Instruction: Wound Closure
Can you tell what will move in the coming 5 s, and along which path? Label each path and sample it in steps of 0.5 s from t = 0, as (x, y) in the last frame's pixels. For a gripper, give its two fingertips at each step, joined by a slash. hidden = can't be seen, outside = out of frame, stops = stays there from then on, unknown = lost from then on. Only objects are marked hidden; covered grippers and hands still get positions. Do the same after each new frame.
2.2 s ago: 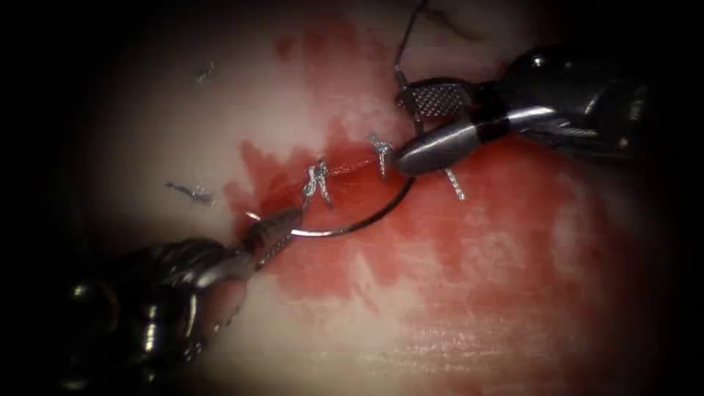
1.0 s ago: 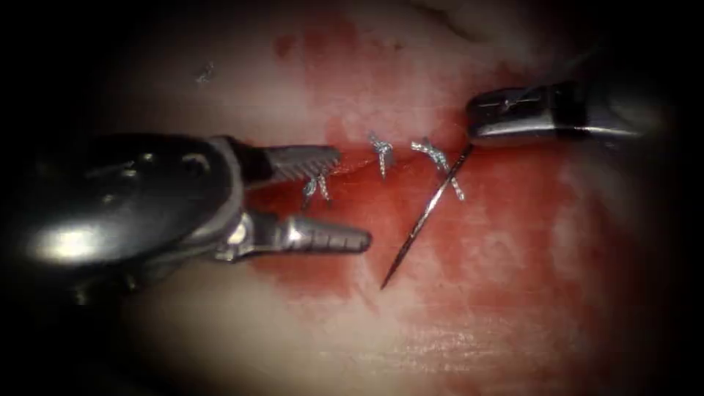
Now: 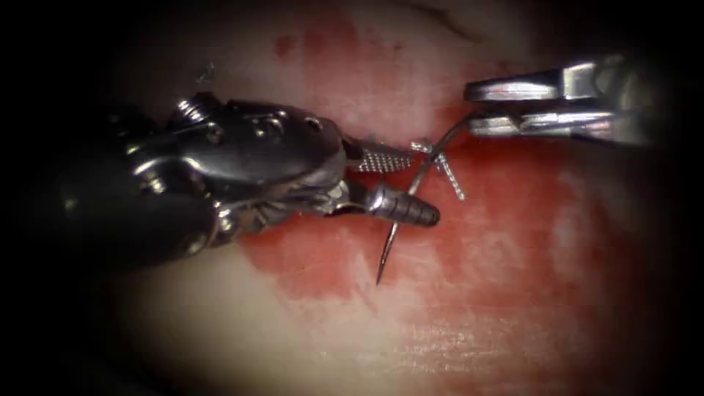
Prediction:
curved suture needle: (422, 180) (405, 183) (435, 156) (442, 179) (437, 185) (431, 174) (500, 153) (548, 122) (515, 74) (483, 48) (485, 31)
left gripper: (411, 161)/(439, 218) (410, 195)/(419, 205) (436, 179)/(441, 187) (444, 195)/(451, 206) (445, 196)/(452, 207) (445, 183)/(455, 199) (478, 159)/(502, 205) (517, 156)/(537, 219) (514, 181)/(530, 247) (493, 186)/(509, 248) (488, 188)/(504, 249)
right gripper: (464, 91)/(468, 124) (458, 97)/(461, 131) (477, 58)/(475, 192) (502, 49)/(477, 169) (471, 40)/(442, 136) (455, 63)/(448, 93) (525, 63)/(519, 91) (575, 47)/(571, 70) (546, 10)/(542, 25) outside (497, 0)/(495, 19)

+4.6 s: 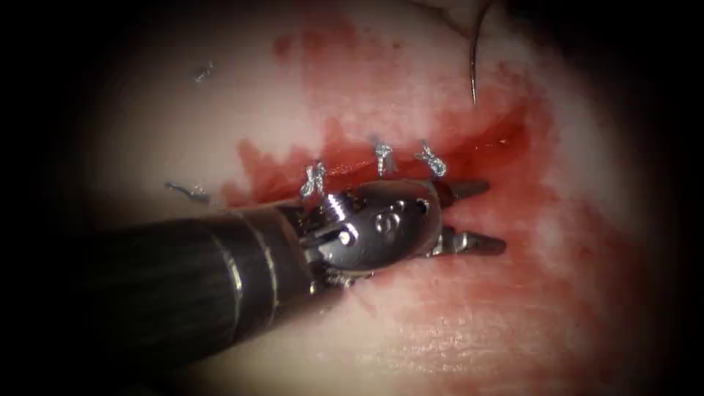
curved suture needle: (477, 44) (487, 27) (494, 32) (501, 37) (500, 61) (496, 89) (499, 99) (506, 97) (501, 100) (485, 107) (467, 130)
left gripper: (488, 186)/(505, 246) (487, 188)/(504, 250) (484, 189)/(501, 250) (481, 189)/(498, 251) (479, 189)/(496, 251) (477, 189)/(494, 252) (478, 190)/(494, 252) (481, 191)/(497, 253) (479, 192)/(495, 253) (472, 195)/(488, 253) (465, 201)/(483, 255)
right gripper: outside (497, 0)/(495, 19) (506, 7)/(503, 26) (515, 14)/(512, 34) (510, 40)/(505, 62) (501, 70)/(495, 95) (502, 79)/(496, 104) (510, 72)/(505, 99) (502, 68)/(498, 95) (481, 68)/(479, 94) (454, 77)/(458, 101)

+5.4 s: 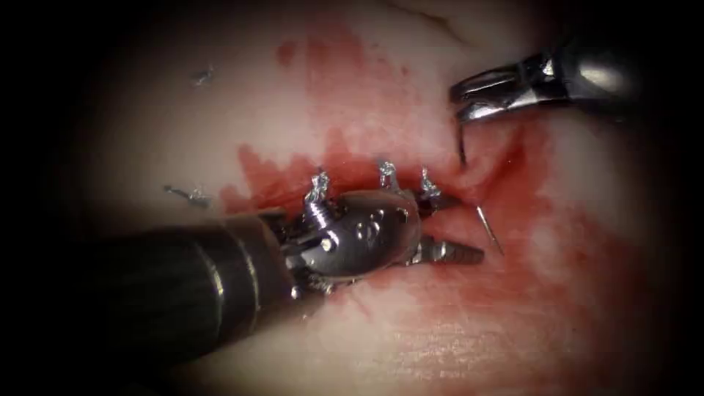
curved suture needle: (468, 165) (474, 179) (483, 169) (484, 161) (485, 158) (484, 156) (497, 167) (512, 187) (527, 229) (543, 182) (554, 139)
left gripper: (464, 202)/(484, 256) (463, 202)/(481, 260) (478, 214)/(488, 282) (491, 207)/(489, 279) (514, 190)/(511, 258) (524, 168)/(525, 236) (542, 174)/(548, 218) (564, 193)/(575, 212) (598, 233)/(606, 246) (603, 223)/(609, 253) (607, 201)/(603, 227)
right gripper: (450, 93)/(458, 116) (457, 110)/(473, 144) (510, 84)/(551, 147) (554, 66)/(594, 126) (545, 81)/(583, 143) (539, 89)/(576, 151) (542, 91)/(578, 155) (548, 92)/(583, 156) (557, 92)/(588, 156) (579, 120)/(618, 175) outside

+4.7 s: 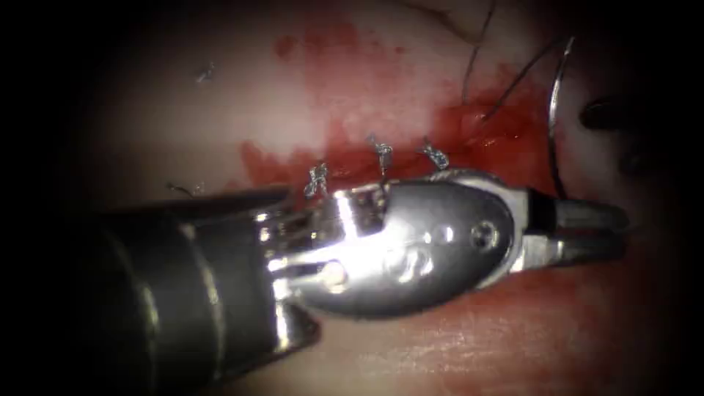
curved suture needle: (565, 147) (547, 134) (546, 176) (544, 186) (544, 184) (544, 181) (543, 172) (536, 141) (536, 143) (530, 151) (524, 161)
left gripper: (627, 217)/(625, 246) (593, 190)/(588, 213) (585, 236)/(580, 260) (582, 250)/(574, 273) (581, 243)/(572, 267) (578, 230)/(574, 264) (563, 209)/(566, 253) (518, 174)/(528, 231) (538, 225)/(544, 275) (541, 228)/(541, 284) (538, 220)/(534, 285)
right gripper: (582, 114)/(623, 165) outside (547, 101)/(582, 145) (524, 109)/(565, 153) (519, 110)/(559, 152) (516, 108)/(540, 135) (517, 101)/(530, 116) (535, 78)/(549, 96) (537, 75)/(552, 95) (531, 83)/(545, 104) (523, 93)/(536, 115)

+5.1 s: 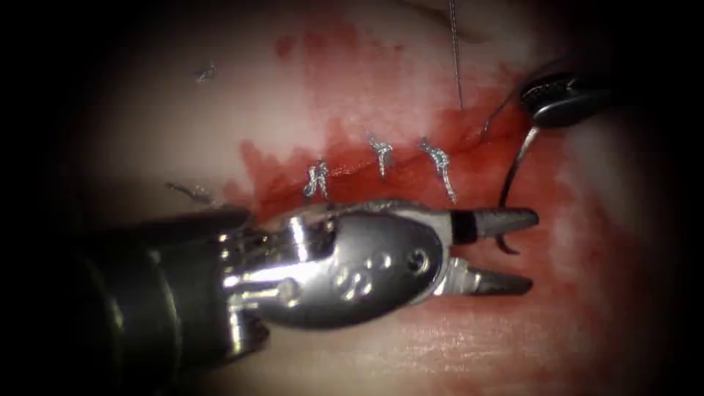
curved suture needle: (523, 163) (509, 176) (525, 191) (537, 190) (540, 187) (541, 187) (545, 186) (559, 189) (554, 187) (540, 187) (531, 191)
left gripper: (538, 218)/(532, 285) (520, 254)/(518, 282) (530, 274)/(525, 298) (541, 269)/(536, 294) (543, 267)/(539, 291) (544, 266)/(540, 291) (541, 260)/(540, 322) (500, 244)/(503, 321) (482, 195)/(486, 237) (483, 155)/(488, 172) (477, 133)/(481, 146)
right gripper: (521, 95)/(535, 118) (498, 98)/(538, 160) (544, 128)/(565, 176) (526, 128)/(537, 168) (529, 123)/(531, 157) (524, 133)/(523, 162) (523, 137)/(524, 155) (543, 116)/(546, 134) (544, 95)/(547, 117) (531, 91)/(532, 115) (523, 93)/(523, 117)

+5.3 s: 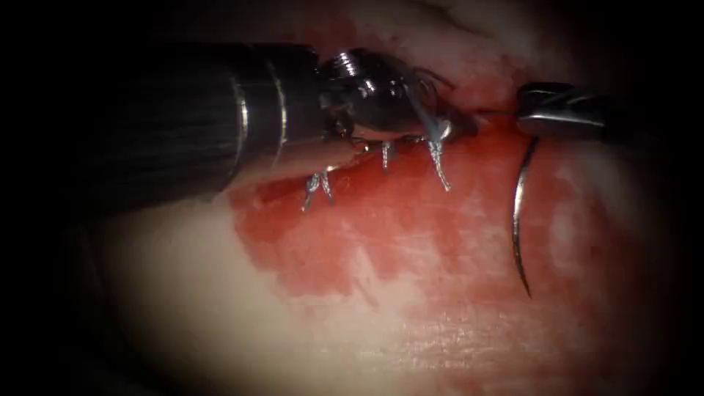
curved suture needle: (526, 194) (524, 140) (480, 64) (482, 87) (485, 95) (484, 96) (484, 99) (481, 102) stops
left gripper: (473, 120)/(477, 130) (459, 147)/(461, 157) (465, 173)/(465, 186) (465, 166)/(464, 179) (486, 175)/(485, 190) (483, 180)/(482, 194) (468, 177)/(467, 191) (476, 192)/(476, 206) (489, 211)/(489, 225) (497, 225)/(497, 240) (486, 221)/(485, 234)
right gripper: (518, 93)/(517, 119) (524, 44)/(524, 67) (500, 0)/(497, 3) (490, 13)/(485, 34) (494, 24)/(486, 51) (492, 29)/(485, 55) (486, 35)/(481, 61) (479, 37)/(475, 63) (471, 38)/(469, 65) (466, 37)/(465, 64) (468, 30)/(466, 58)

